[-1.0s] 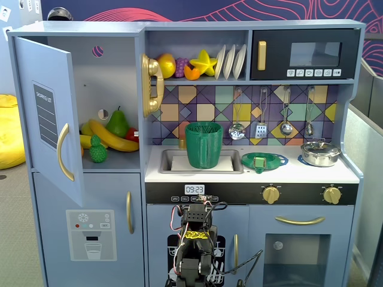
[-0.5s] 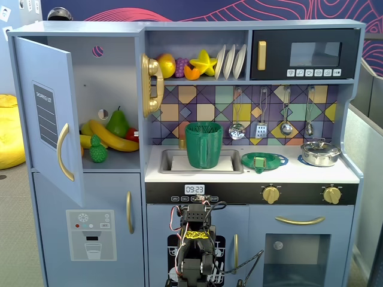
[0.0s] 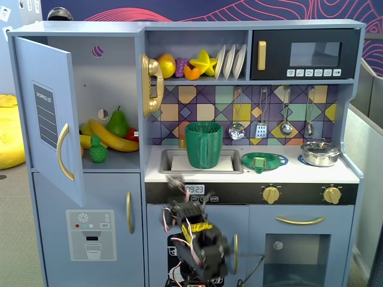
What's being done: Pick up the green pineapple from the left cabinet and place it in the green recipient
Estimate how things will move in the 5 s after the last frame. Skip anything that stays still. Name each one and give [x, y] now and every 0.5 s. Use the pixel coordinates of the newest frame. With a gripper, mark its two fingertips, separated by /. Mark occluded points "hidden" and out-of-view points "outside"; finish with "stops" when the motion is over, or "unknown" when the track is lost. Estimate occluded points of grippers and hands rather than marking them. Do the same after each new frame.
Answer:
green pineapple: [98, 150] [98, 150] [98, 150] [98, 150] [97, 150] [103, 146] [99, 140] [117, 123] [155, 105] [191, 102] [203, 110]
gripper: [168, 214]/[170, 214] [127, 154]/[144, 148] [116, 143]/[134, 137] [109, 143]/[126, 138] [102, 141]/[119, 136] [106, 139]/[119, 136] [96, 138]/[102, 136] [113, 116]/[119, 113] [152, 98]/[160, 95] [195, 93]/[202, 92] [202, 107]/[209, 106]

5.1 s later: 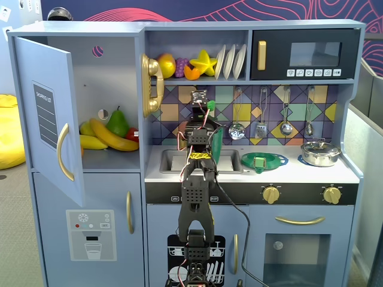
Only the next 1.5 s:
gripper: [205, 107]/[212, 107] [210, 107]/[229, 107] [198, 138]/[217, 137] [199, 233]/[209, 234]

